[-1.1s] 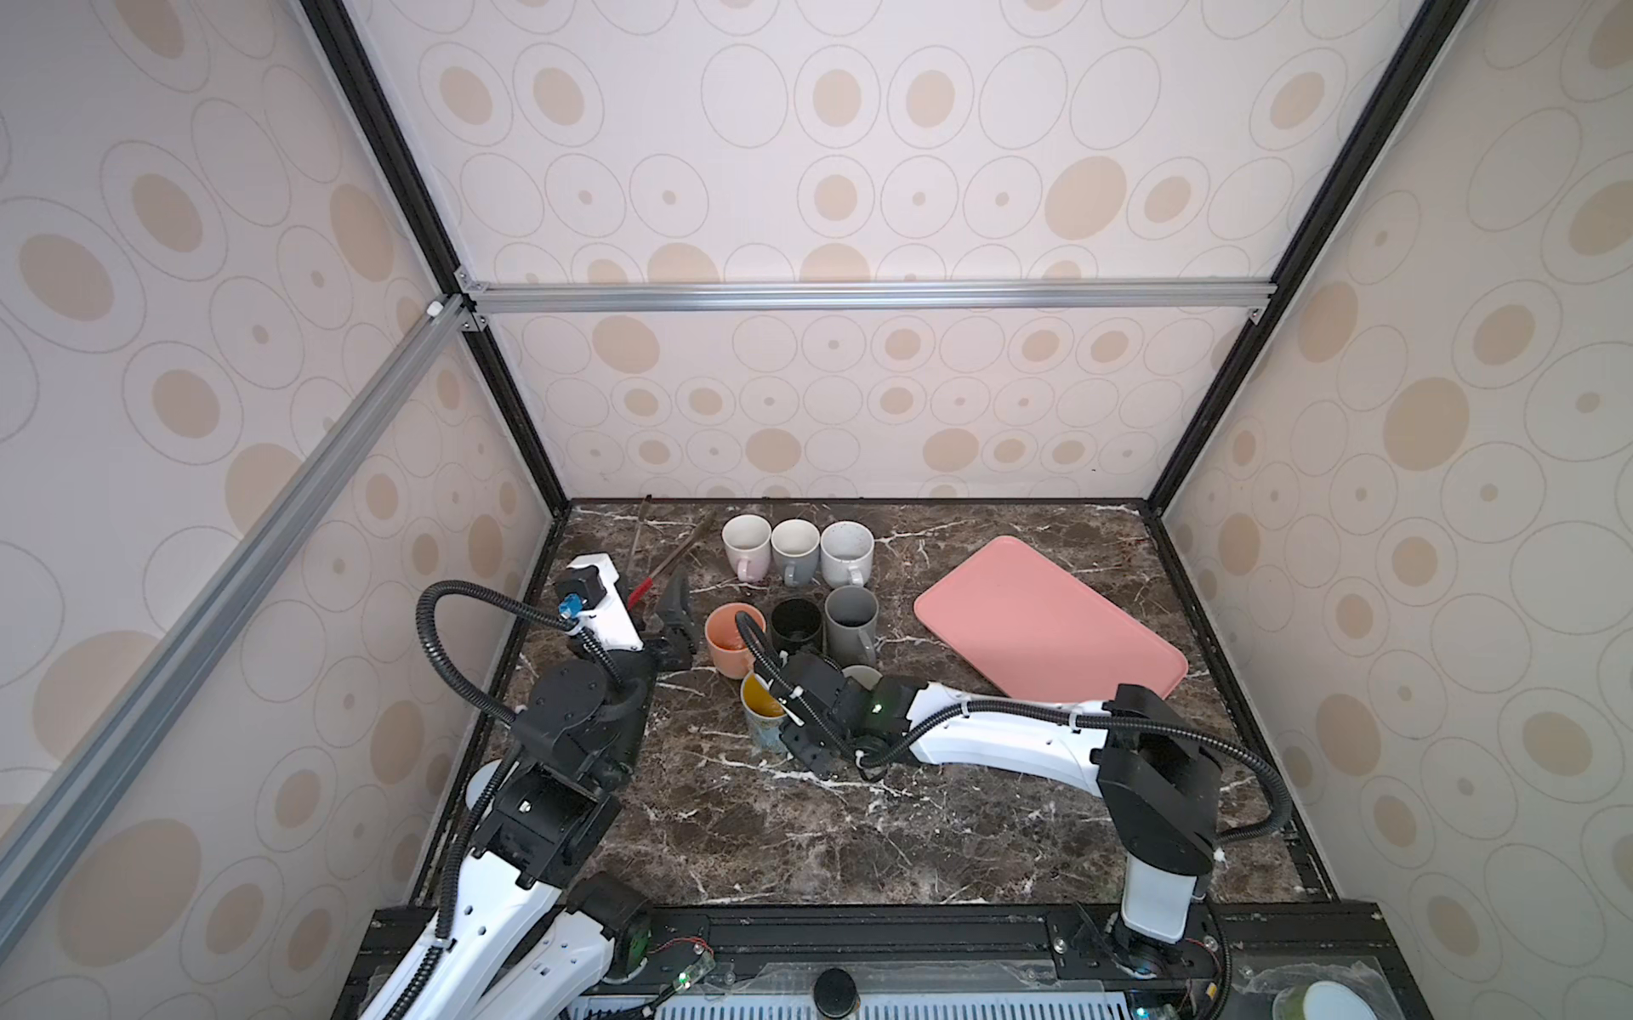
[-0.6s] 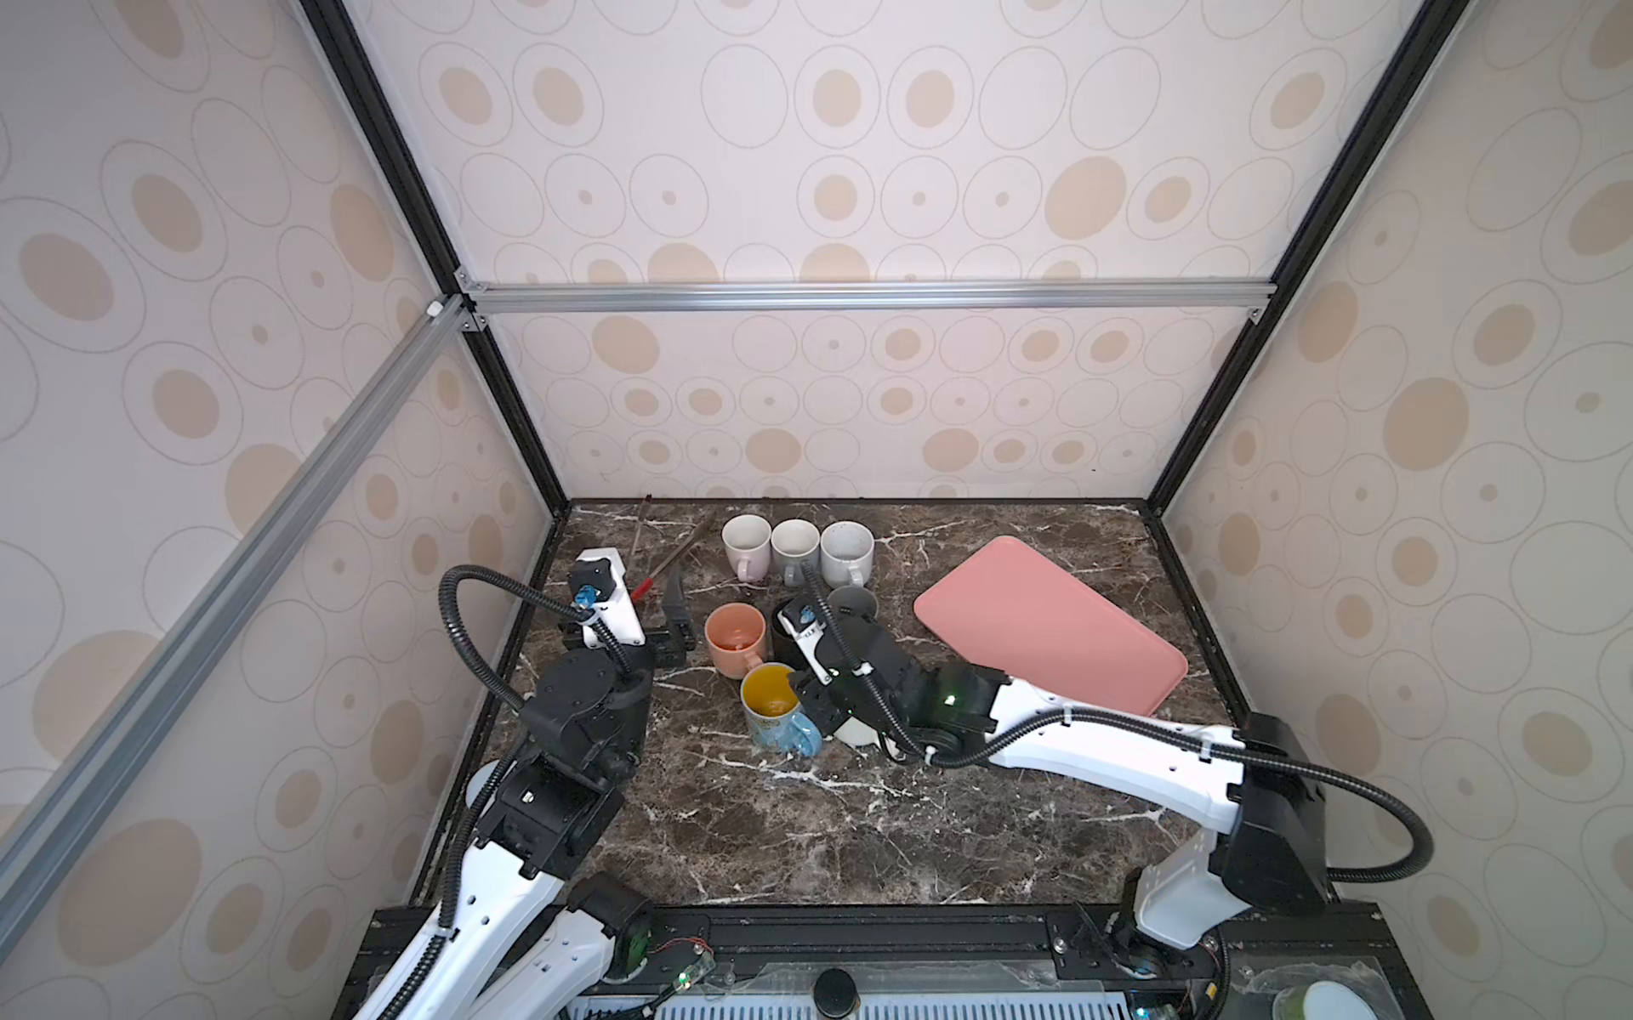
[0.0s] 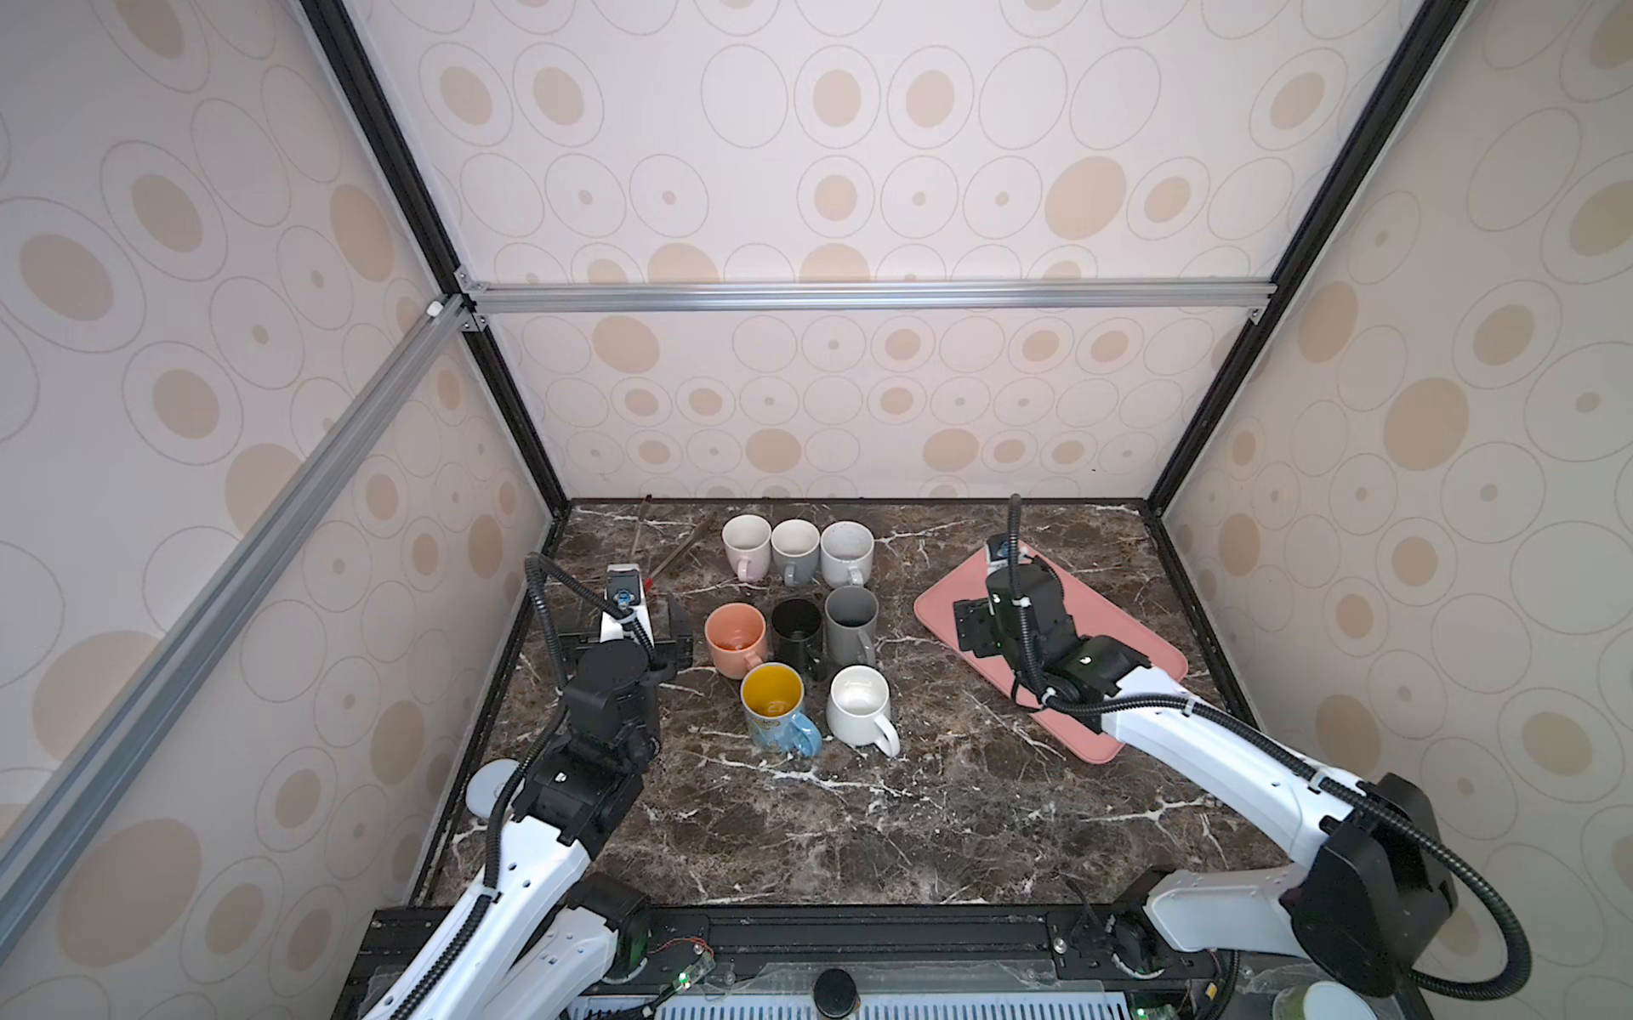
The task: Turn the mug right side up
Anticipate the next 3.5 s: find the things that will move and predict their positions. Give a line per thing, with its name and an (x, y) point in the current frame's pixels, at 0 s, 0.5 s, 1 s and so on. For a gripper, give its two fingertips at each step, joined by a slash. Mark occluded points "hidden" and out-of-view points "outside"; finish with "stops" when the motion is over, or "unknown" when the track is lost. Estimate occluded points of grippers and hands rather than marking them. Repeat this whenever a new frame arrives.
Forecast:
robot's left gripper: (588, 602)/(668, 596) (584, 634)/(656, 621) (584, 661)/(649, 642) (596, 673)/(658, 657) (594, 658)/(657, 644) (607, 638)/(669, 630) (611, 639)/(674, 632) unknown
robot's right gripper: (964, 603)/(1022, 593) (1029, 624)/(1095, 619) (1054, 632)/(1121, 635) stops

